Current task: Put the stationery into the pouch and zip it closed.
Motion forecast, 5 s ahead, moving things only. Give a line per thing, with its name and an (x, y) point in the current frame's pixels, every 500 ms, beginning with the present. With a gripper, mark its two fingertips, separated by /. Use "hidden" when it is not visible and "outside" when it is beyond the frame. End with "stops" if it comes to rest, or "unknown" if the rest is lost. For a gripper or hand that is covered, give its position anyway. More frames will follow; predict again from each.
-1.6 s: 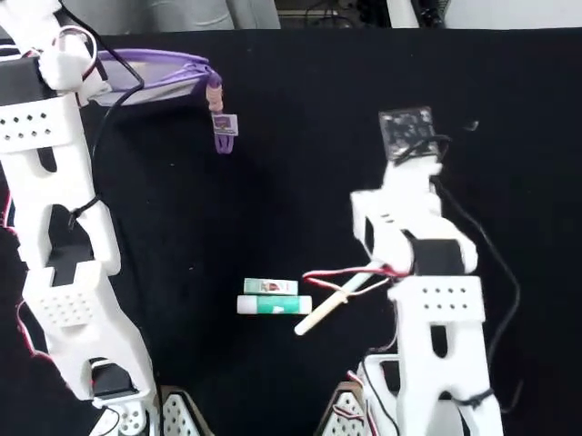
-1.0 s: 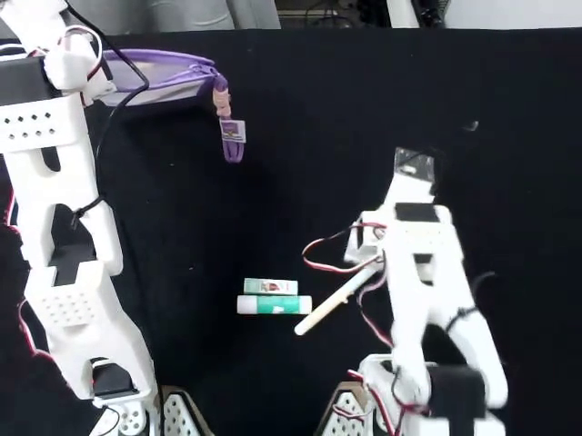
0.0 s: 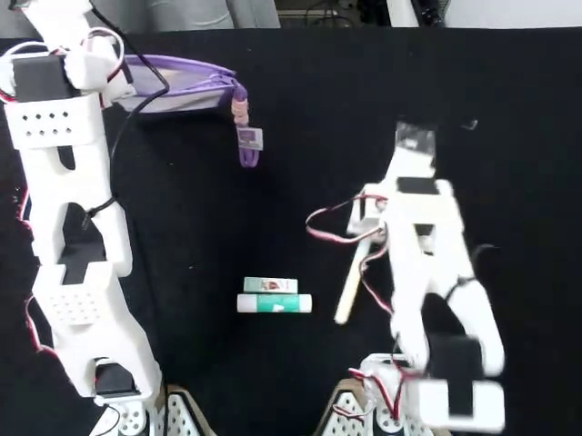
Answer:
purple mesh zipper pouch: (173, 86) (189, 91) (206, 96) (225, 102) (252, 112) (262, 115) (261, 113) (230, 103) (191, 92) (157, 85) (126, 82)
cream pen: (356, 267) (333, 193) (309, 118) (289, 63) (285, 83) (283, 99) (282, 113) hidden hidden hidden hidden
left gripper: (128, 94)/(128, 89) (144, 99)/(144, 93) (160, 103)/(161, 97) (178, 108)/(179, 102) (203, 114)/(205, 108) (214, 116)/(216, 111) (214, 116)/(216, 111) (183, 108)/(184, 103) (144, 98)/(144, 93) (110, 94)/(110, 88) (81, 93)/(80, 87)
right gripper: (361, 240)/(373, 243) (333, 170)/(354, 173) (306, 101)/(336, 103) (283, 50)/(320, 52) (282, 71)/(314, 73) (279, 78)/(316, 74) (277, 74)/(323, 60) (283, 101)/(330, 82) (291, 135)/(337, 114) (291, 179)/(329, 155) (284, 229)/(313, 203)

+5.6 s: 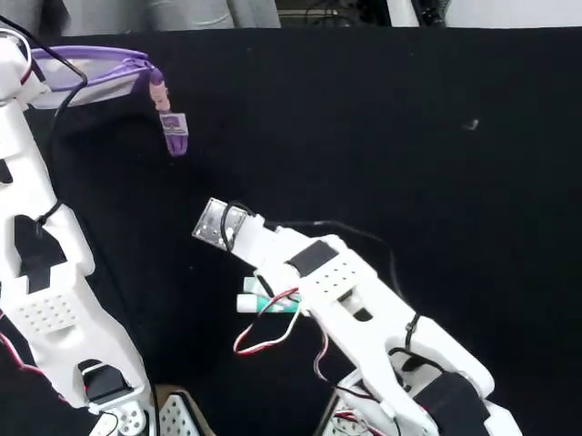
purple mesh zipper pouch: (89, 78) (93, 77) (98, 76) (100, 76) (100, 76) (100, 76) (179, 85) (225, 96) (245, 113) (258, 124) (259, 124)
mint green eraser: (271, 286) (271, 286) (271, 286) hidden hidden hidden hidden (291, 93) (275, 103) (270, 114) (283, 125)
green and white glue stick: (275, 303) (275, 303) (275, 303) (279, 348) (284, 410) (282, 420) stops
left gripper: (45, 92)/(44, 86) (49, 90)/(47, 85) (53, 89)/(51, 84) (55, 89)/(54, 84) (55, 89)/(54, 84) (55, 89)/(54, 84) (131, 93)/(131, 87) (170, 106)/(172, 101) (194, 113)/(196, 108) (209, 118)/(211, 112) (211, 119)/(213, 113)
right gripper: (276, 290)/(293, 261) (270, 292)/(283, 262) (268, 294)/(276, 265) (269, 295)/(274, 273) (272, 291)/(276, 275) (277, 263)/(285, 249) (279, 188)/(296, 176) (277, 97)/(301, 84) (260, 108)/(286, 94) (252, 112)/(283, 96) (256, 106)/(296, 87)

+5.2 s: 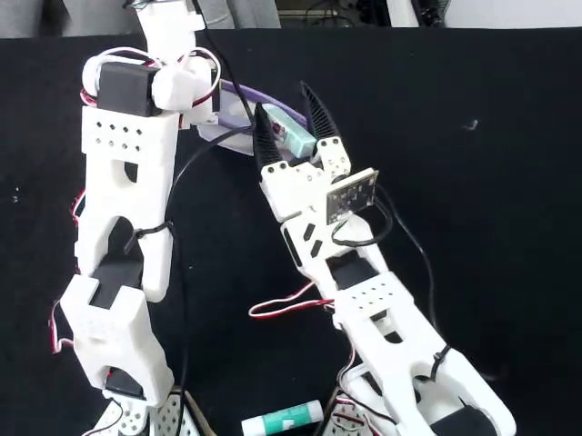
purple mesh zipper pouch: (260, 124) (259, 123) (259, 124) (218, 120) (148, 111) (78, 102) (39, 105) (22, 115) (12, 121) (14, 119) (20, 110)
left gripper: (212, 119)/(214, 114) (210, 118)/(212, 112) (211, 118)/(213, 113) (172, 116)/(173, 111) (104, 111)/(103, 106) (35, 106)/(33, 101) outside outside outside outside outside
right gripper: (258, 104)/(302, 83) (254, 75)/(300, 55) (315, 24)/(370, 15) (346, 65)/(397, 58) (326, 171)/(361, 154) (306, 277)/(325, 250) (300, 335)/(310, 305) (302, 362)/(309, 332) (297, 385)/(303, 355) (283, 404)/(286, 374) (284, 395)/(289, 365)

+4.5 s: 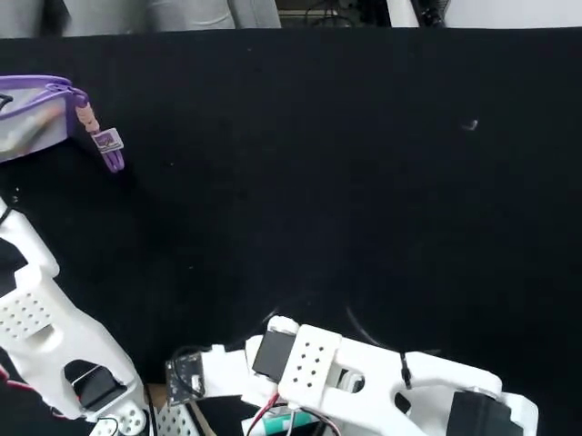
purple mesh zipper pouch: (14, 119) (20, 110) (26, 103) (31, 97) (27, 96) (24, 97) (65, 87) (140, 85) (200, 92) (228, 95) (235, 95)
left gripper: outside outside outside (3, 111)/(0, 105) outside outside (61, 104)/(58, 98) (107, 102)/(106, 97) (161, 103)/(161, 98) (188, 104)/(189, 99) (196, 104)/(197, 99)
right gripper: (283, 404)/(286, 374) (284, 395)/(289, 365) (293, 393)/(295, 364) (301, 397)/(299, 368) (292, 405)/(290, 378) (282, 375)/(284, 347) (262, 317)/(275, 291) (255, 233)/(279, 213) (245, 167)/(273, 150) (244, 142)/(273, 128) (248, 136)/(277, 124)

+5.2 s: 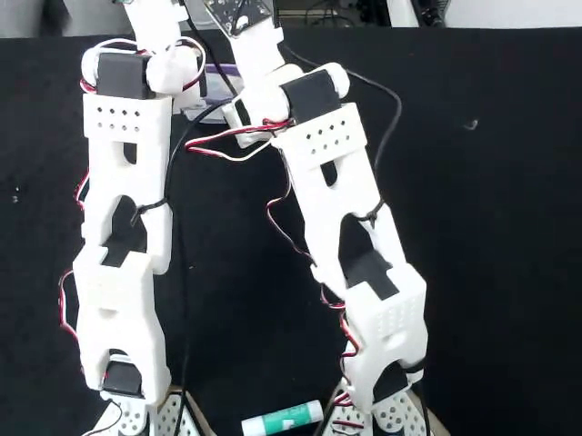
purple mesh zipper pouch: (235, 95) (235, 95) (234, 95) (234, 95) (230, 95) (124, 80) (79, 79) (70, 81) (55, 85) (43, 89) (11, 96)
green and white glue stick: (282, 420) (277, 408) (261, 391) (242, 372) (225, 354) stops
left gripper: (196, 104)/(197, 99) (196, 104)/(197, 99) (196, 104)/(197, 99) (196, 104)/(197, 99) (191, 104)/(192, 99) (76, 89)/(75, 83) (35, 91)/(33, 86) (28, 93)/(25, 88) (14, 97)/(11, 91) (3, 100)/(0, 94) outside
right gripper: (248, 136)/(277, 124) (248, 136)/(277, 124) (248, 136)/(277, 124) (248, 136)/(277, 124) (248, 136)/(277, 124) (246, 150)/(273, 134) (236, 214)/(253, 189) (243, 282)/(249, 253) (239, 319)/(237, 291) (236, 345)/(227, 320) (233, 348)/(224, 322)

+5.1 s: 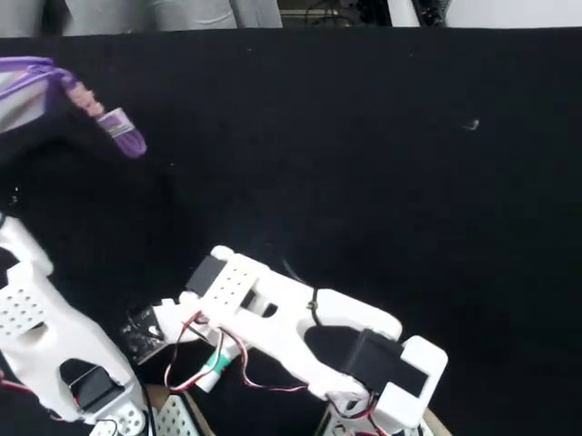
purple mesh zipper pouch: (5, 97) hidden hidden hidden hidden hidden hidden hidden hidden (178, 146) (186, 161)
green and white glue stick: (225, 354) (219, 352) (224, 356) (224, 356) (224, 356) (223, 359) (216, 356) (214, 292) (245, 222) (276, 153) (232, 153)
left gripper: outside outside outside outside outside outside outside outside outside (128, 152)/(127, 145) (138, 161)/(137, 154)
right gripper: (232, 348)/(224, 322) (224, 344)/(216, 318) (210, 329)/(208, 302) (226, 342)/(221, 314) (232, 349)/(219, 325) (235, 357)/(219, 338) (230, 357)/(220, 342) (233, 298)/(228, 280) (267, 242)/(273, 224) (301, 186)/(318, 168) (256, 176)/(268, 157)

